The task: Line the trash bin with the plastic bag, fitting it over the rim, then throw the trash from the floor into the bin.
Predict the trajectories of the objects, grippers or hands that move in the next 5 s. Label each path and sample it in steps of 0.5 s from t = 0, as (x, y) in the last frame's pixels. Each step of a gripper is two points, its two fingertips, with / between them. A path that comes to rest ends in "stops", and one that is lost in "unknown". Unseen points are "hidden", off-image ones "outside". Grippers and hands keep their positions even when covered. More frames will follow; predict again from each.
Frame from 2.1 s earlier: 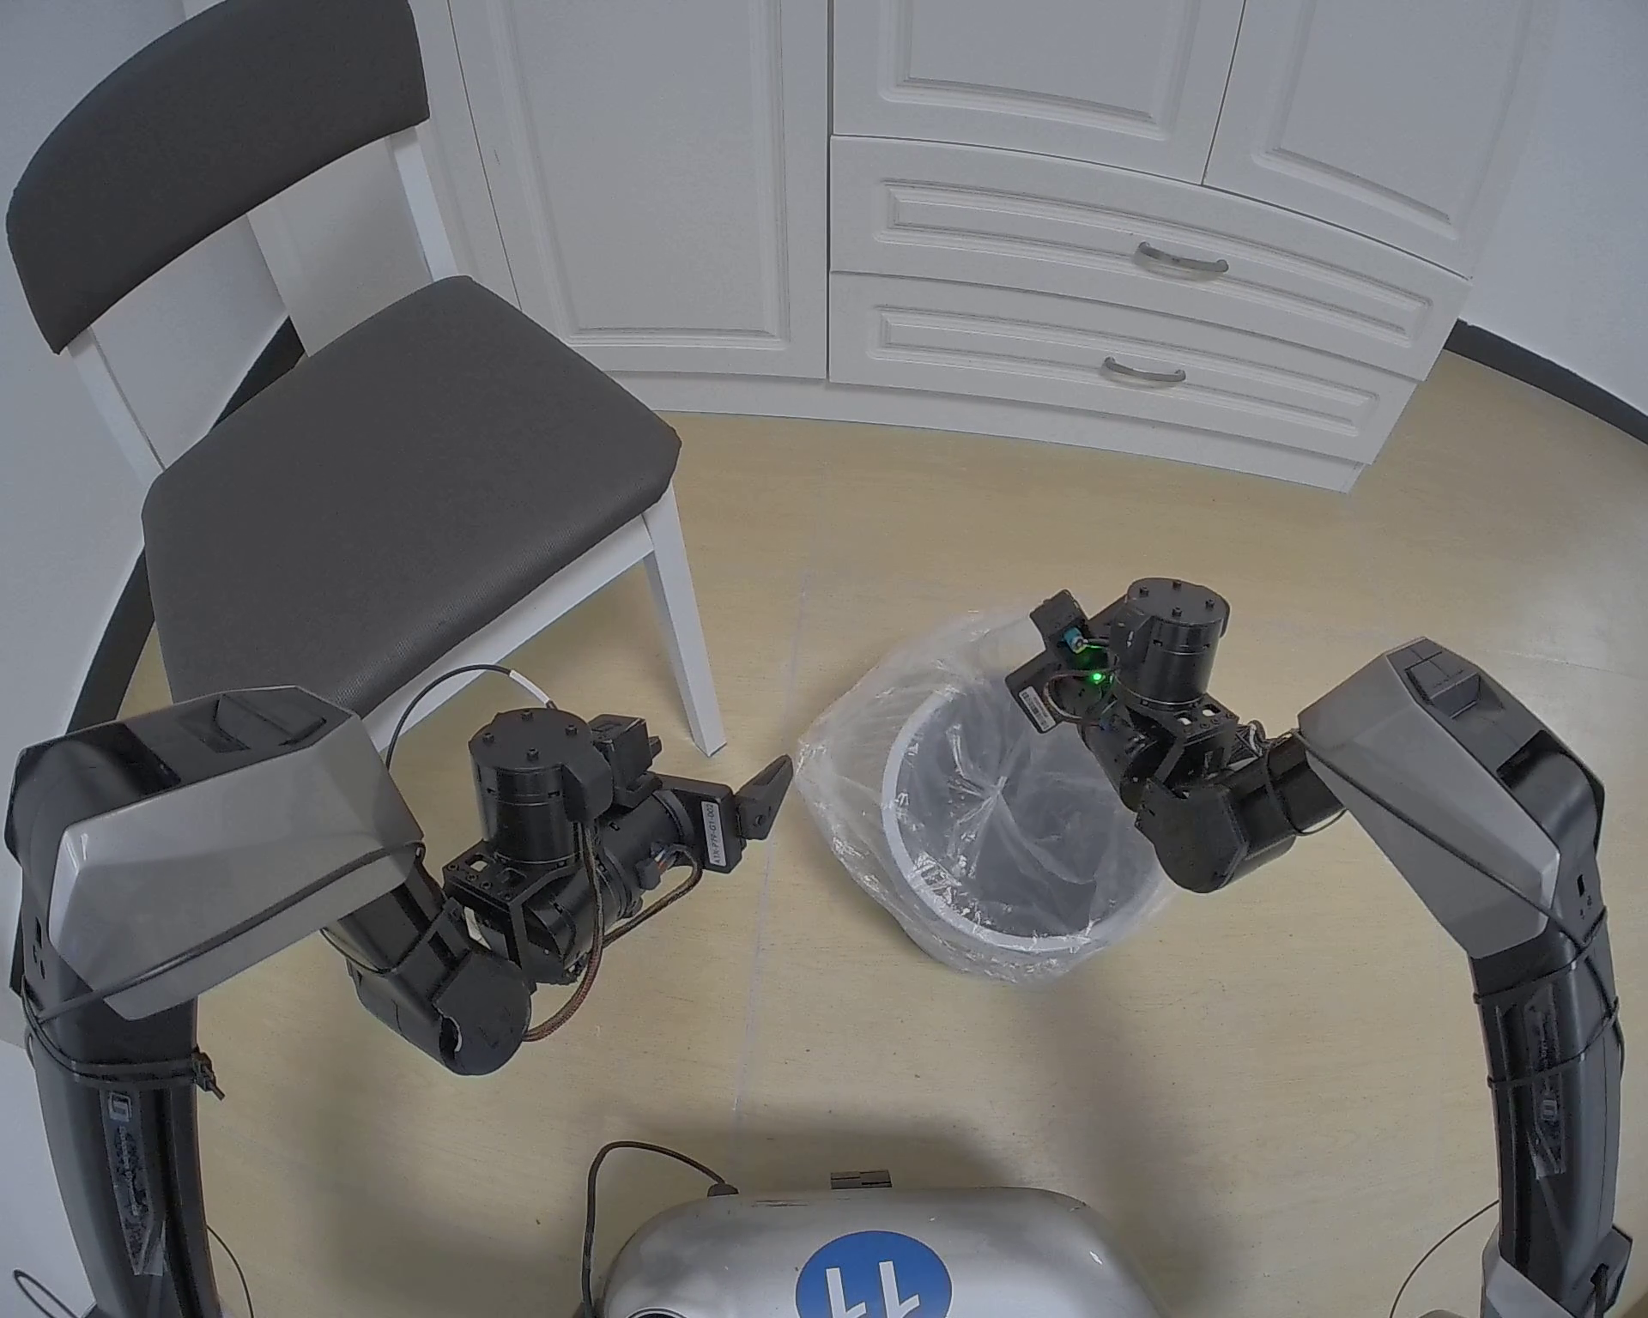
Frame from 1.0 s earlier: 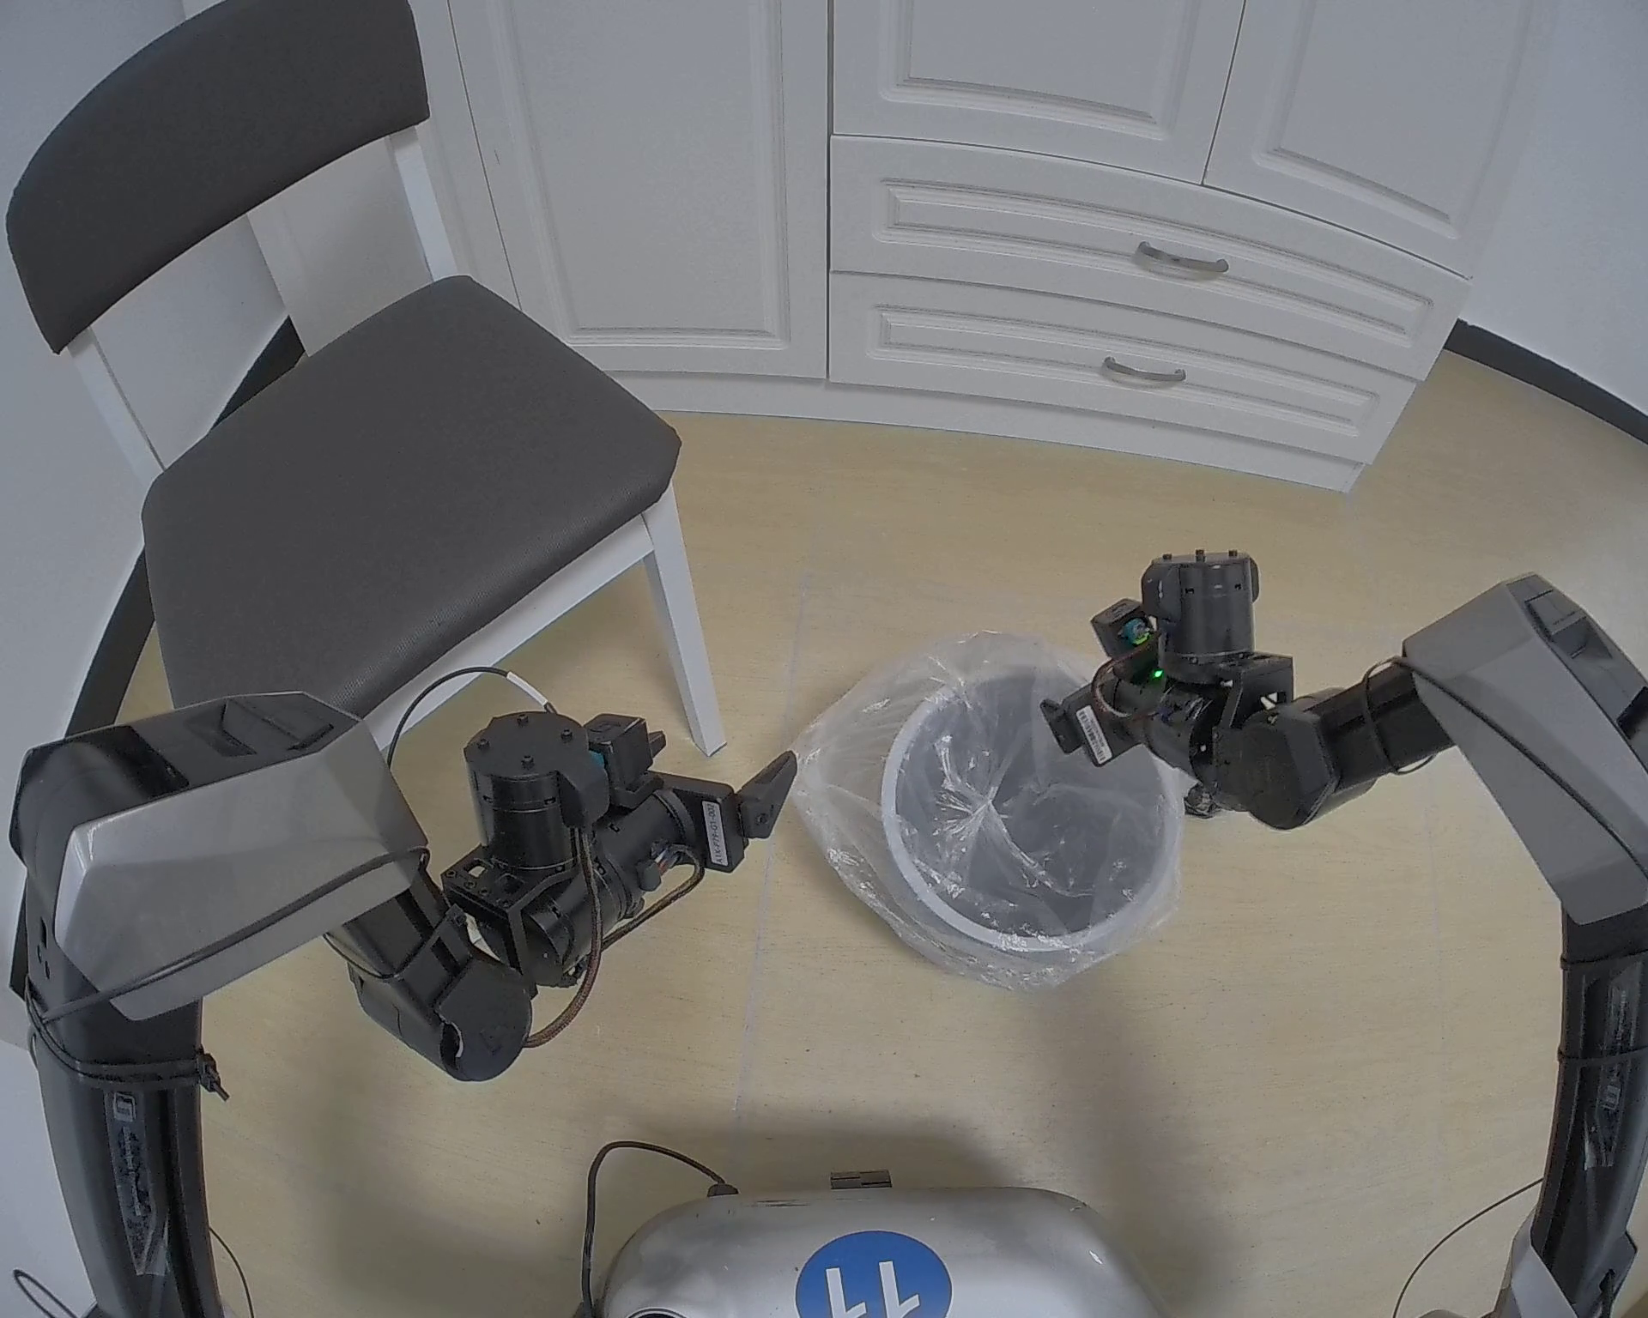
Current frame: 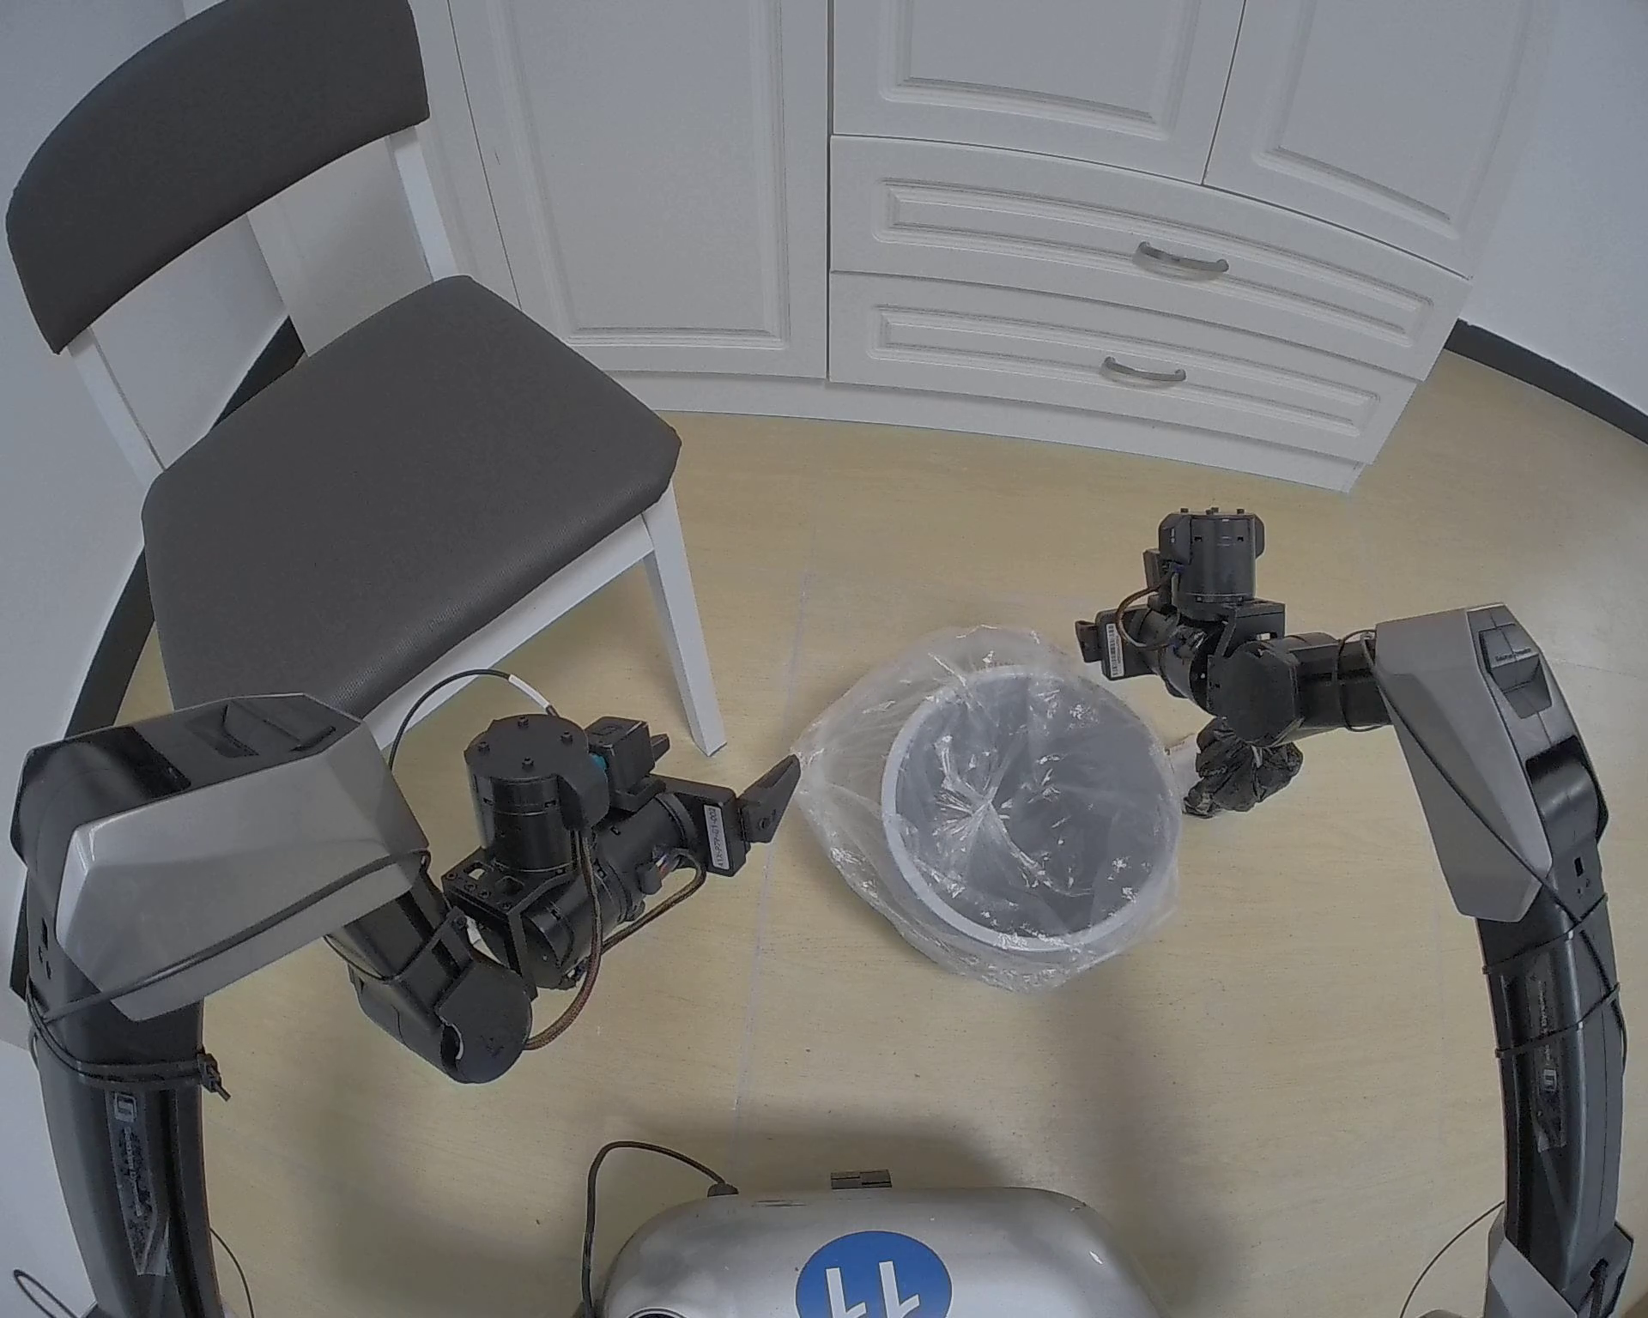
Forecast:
round gray trash bin: (1030, 808) (1022, 826) (1022, 826) (998, 852) (957, 892) (924, 922) stops
clear plastic bag: (997, 806) (994, 819) (992, 820) (975, 838) (939, 874) (901, 913) (902, 909) (906, 910) (916, 919) (922, 932) (922, 932)
robot's left gripper: (663, 746)/(786, 765) (685, 743)/(806, 765) (766, 696)/(883, 717) (814, 625)/(930, 646) (815, 658)/(930, 681) (763, 710)/(882, 739) (699, 728)/(820, 759) (713, 707)/(823, 731) (718, 745)/(820, 762) (692, 761)/(792, 777) (635, 814)/(740, 836)
robot's right gripper: (1086, 627)/(1187, 609) (1102, 613)/(1202, 605) (1156, 654)/(1262, 647) (1151, 716)/(1254, 714) (1086, 765)/(1180, 762) (1108, 787)/(1201, 783) (1162, 730)/(1255, 731) (1179, 708)/(1272, 711) (1191, 708)/(1282, 712) (1197, 703)/(1288, 709) (1217, 693)/(1309, 697)

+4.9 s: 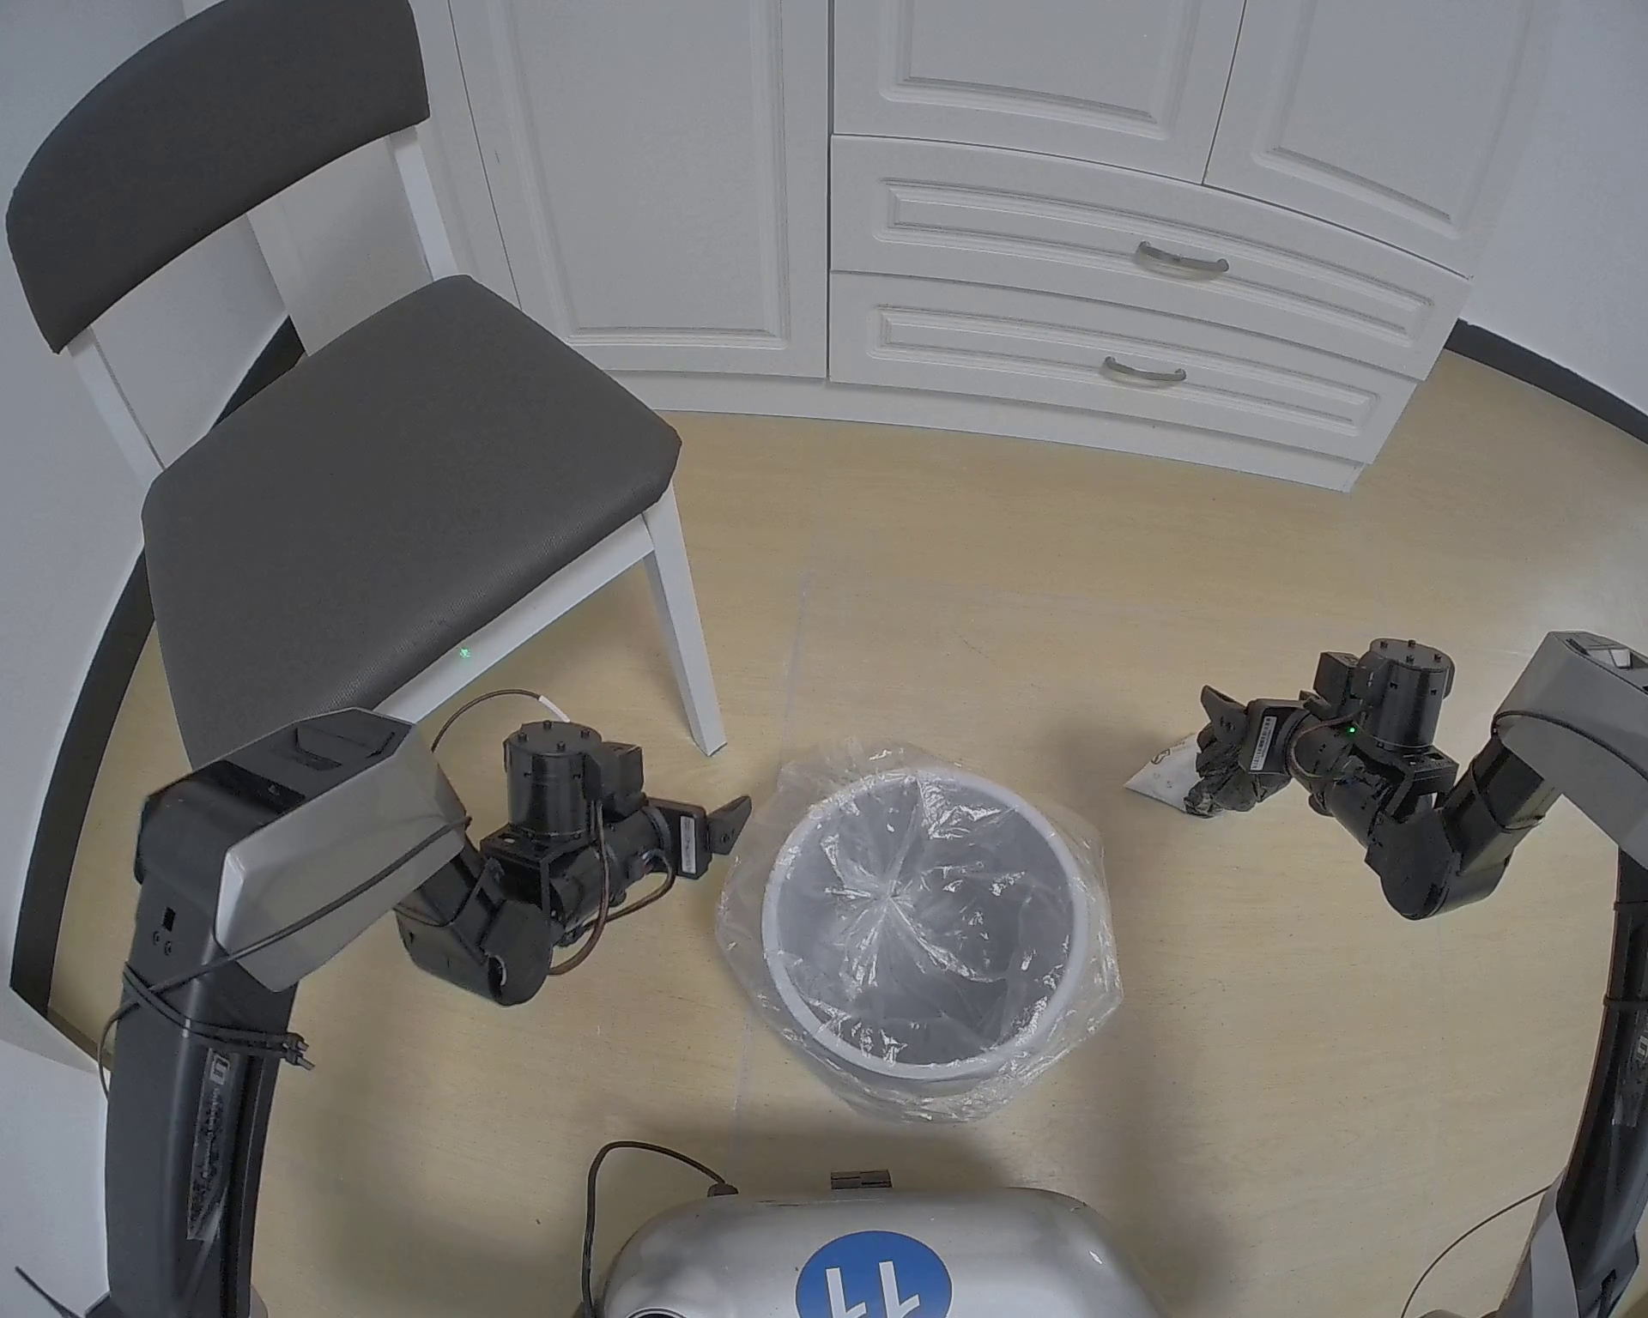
robot's left gripper: (640, 787)/(744, 805) (626, 948)/(731, 993) (651, 882)/(748, 923) (646, 829)/(736, 866) (645, 844)/(734, 886) (589, 807)/(684, 847) (665, 812)/(760, 855) (688, 818)/(778, 860) (655, 822)/(747, 865) (586, 866)/(690, 918) (544, 849)/(674, 896)
robot's right gripper: (1211, 694)/(1303, 699) (1232, 697)/(1324, 696) (1238, 705)/(1329, 701) (1234, 723)/(1326, 715) (1237, 725)/(1328, 718) (1244, 722)/(1336, 713) (1250, 720)/(1342, 710) (1254, 720)/(1346, 710) (1268, 718)/(1360, 697) (1321, 745)/(1413, 710) (1362, 811)/(1463, 782)

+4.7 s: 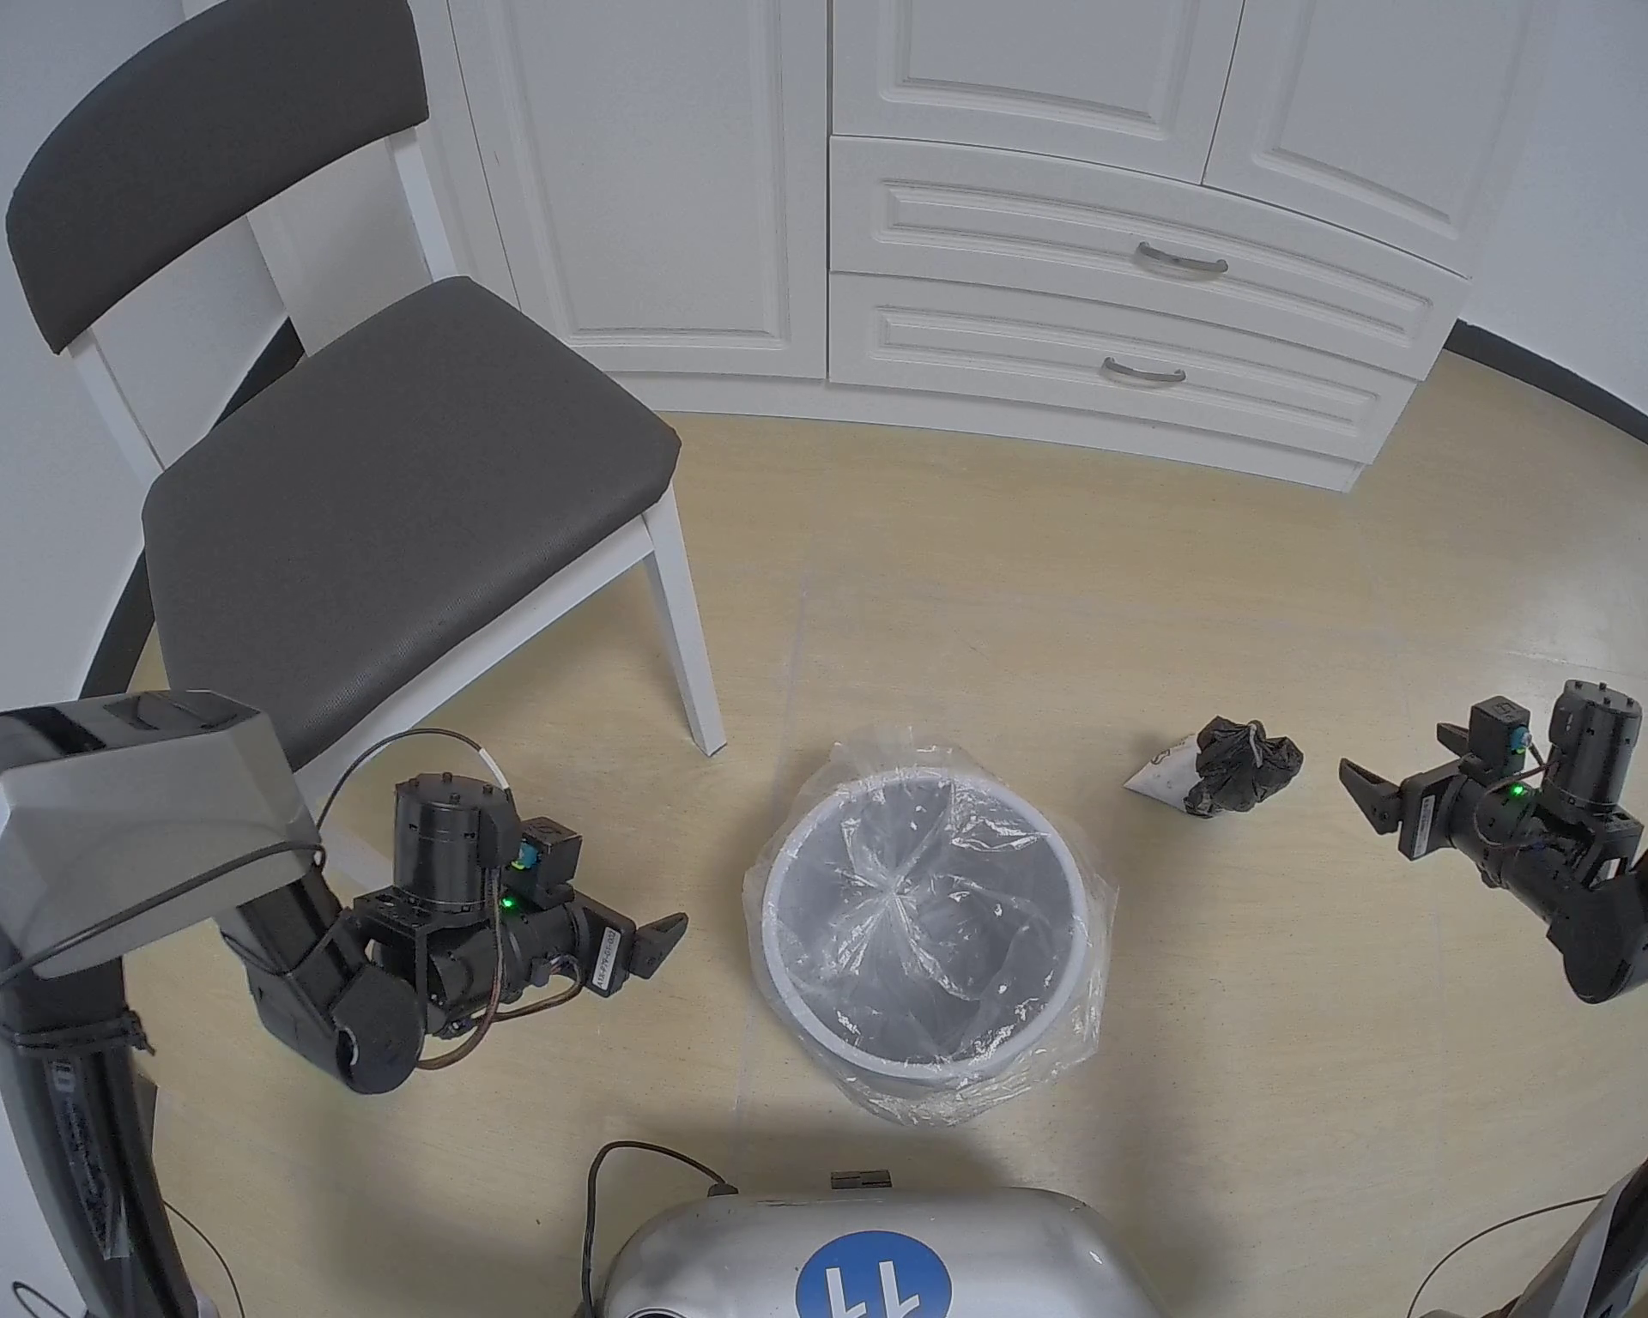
robot's left gripper: (565, 864)/(676, 920) (523, 857)/(664, 907) (491, 931)/(650, 1013) (472, 940)/(635, 1025) (427, 829)/(608, 921) (414, 804)/(597, 893) (315, 662)/(502, 728) (272, 614)/(444, 640) (276, 628)/(443, 651) (280, 630)/(448, 654) (275, 618)/(443, 639)
robot's right gripper: (1348, 767)/(1440, 733) (1368, 797)/(1484, 765) (1400, 768)/(1517, 723) (1431, 722)/(1546, 689) (1530, 697)/(1638, 645) (1544, 755)/outside (1432, 596)/(1546, 585) (1287, 650)/(1386, 653) (1234, 705)/(1315, 728) (1219, 734)/(1295, 756) (1256, 763)/(1261, 764)

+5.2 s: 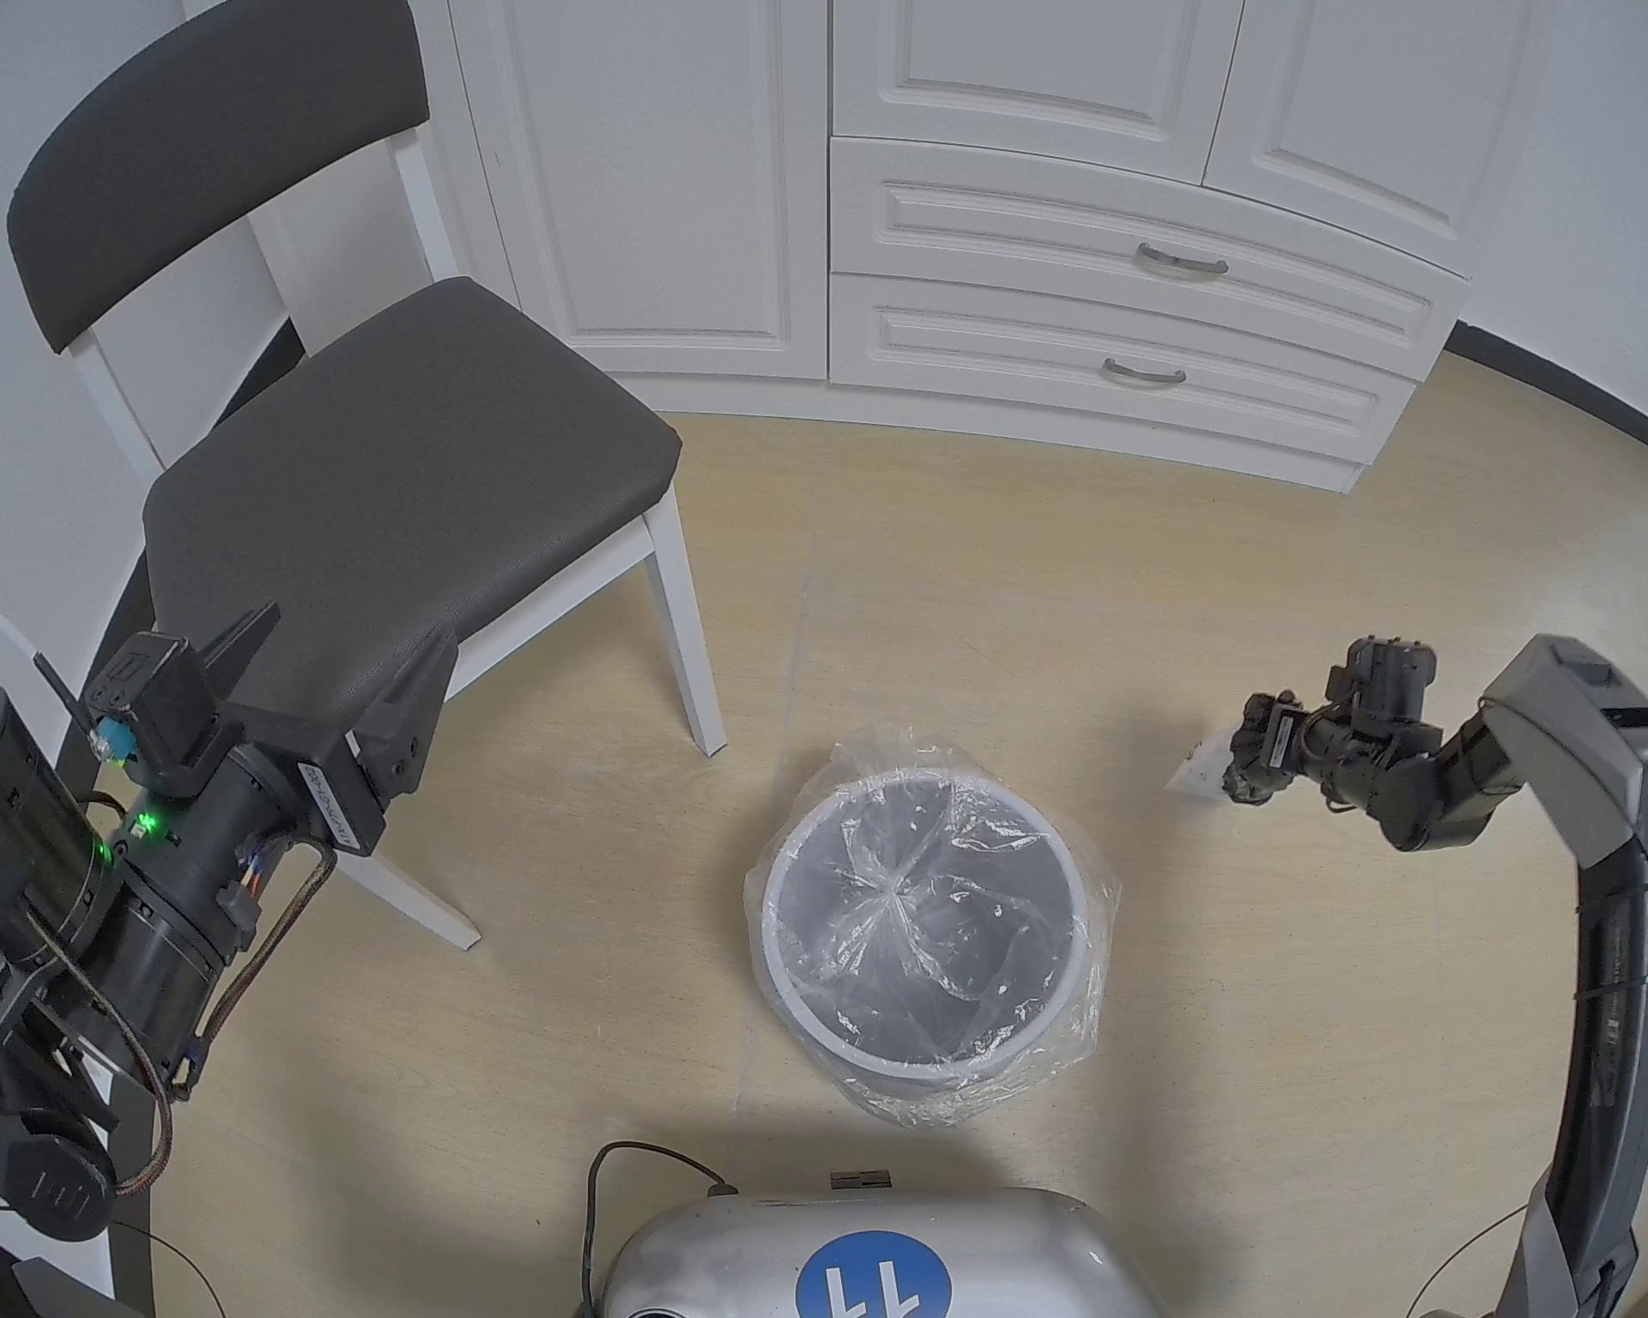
crumpled black and white trash: (1244, 754) (1275, 631) (1143, 739) (1070, 794) (997, 850) (968, 885) (974, 904) (929, 942) (917, 945) (930, 933) (939, 943)
robot's left gripper: (272, 615)/(440, 636) (259, 599)/(427, 617) (222, 572)/(390, 591) (167, 544)/(331, 560) (147, 533)/(310, 547) (131, 526)/(291, 537) stops
robot's right gripper: (1280, 726)/(1285, 727) (1335, 600)/(1340, 600) (1208, 701)/(1215, 699) (1054, 832)/(1062, 829) (955, 861)/(963, 859) (1025, 860)/(1033, 858) (978, 890)/(985, 887) (940, 944)/(947, 941) (940, 942)/(948, 940) (954, 921)/(961, 918) (880, 921)/(1014, 878)

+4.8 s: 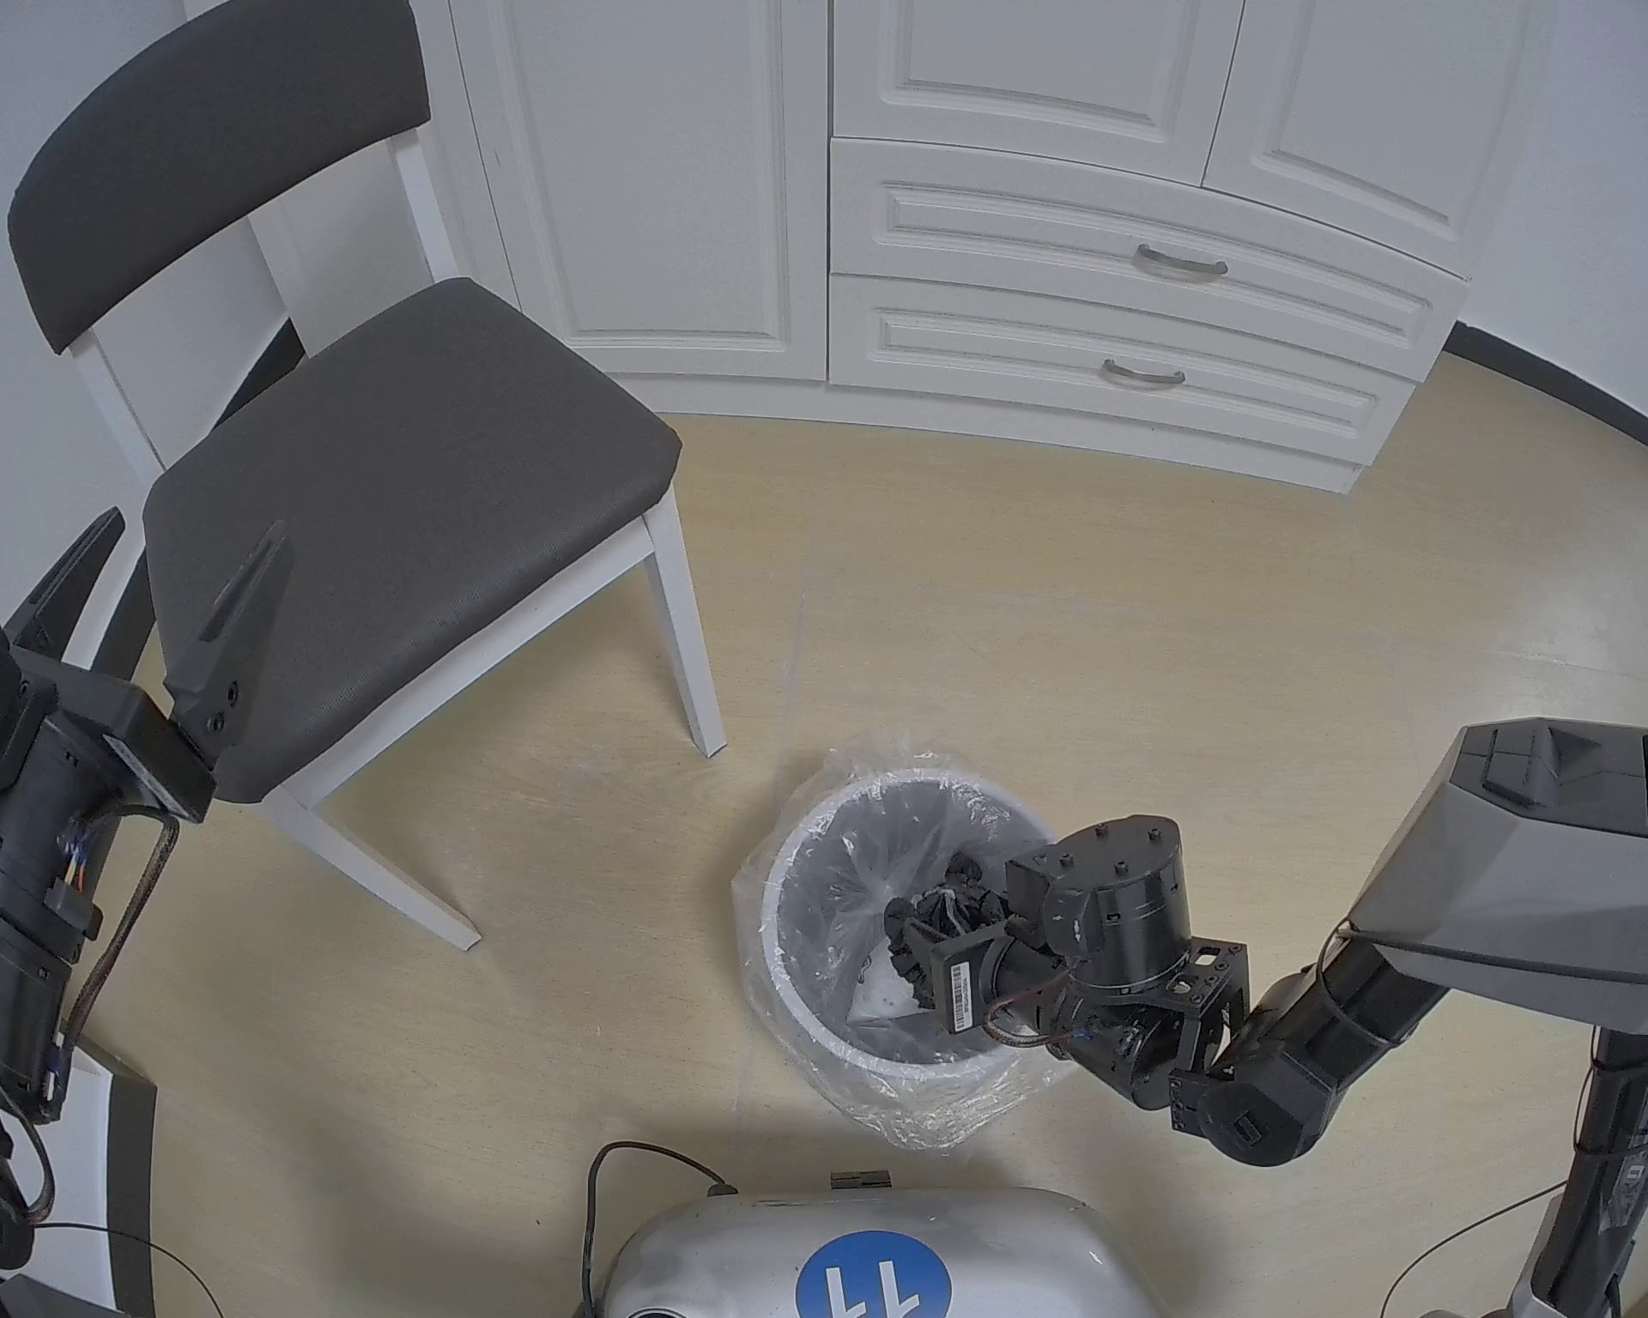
robot's left gripper: (119, 526)/(278, 540) (119, 527)/(278, 541) (165, 578)/(333, 619) (221, 675)/(386, 726) (143, 678)/(295, 708) (46, 730)/(178, 770) outside/(2, 818) outside outside/(70, 1068) outside/(64, 1069) outside/(19, 1039)
robot's right gripper: (918, 923)/(993, 898) (882, 913)/(1018, 870) (1028, 882)/(1162, 805) (1260, 748)/(1387, 700) (1422, 757)/(1527, 757) (1582, 892)/outside outside outside (1592, 1062)/outside (1567, 1088)/(1644, 1042) (1524, 1134)/(1615, 1071)

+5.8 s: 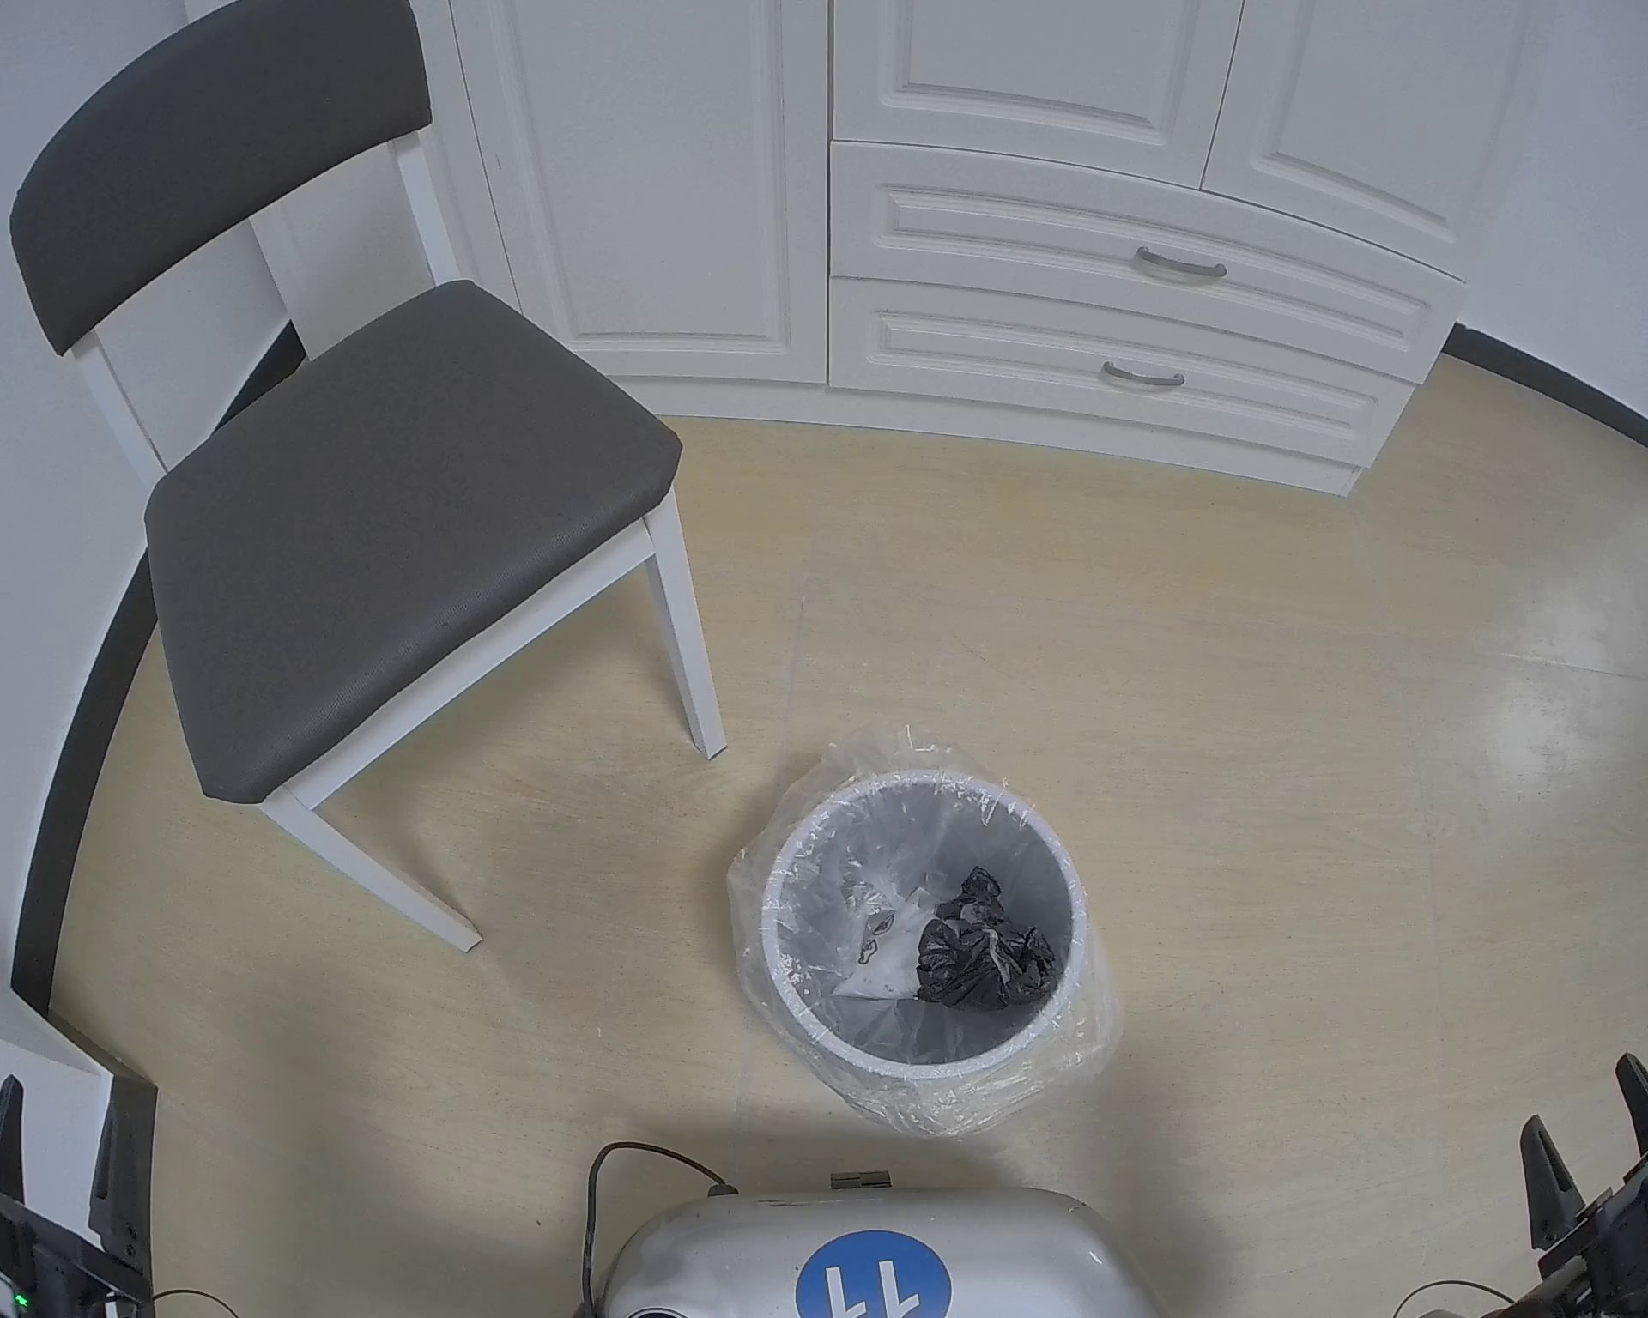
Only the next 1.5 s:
robot's left gripper: (18, 1085)/(116, 1107) (44, 1090)/(152, 1132) (74, 1106)/(190, 1165) (73, 1105)/(188, 1162)

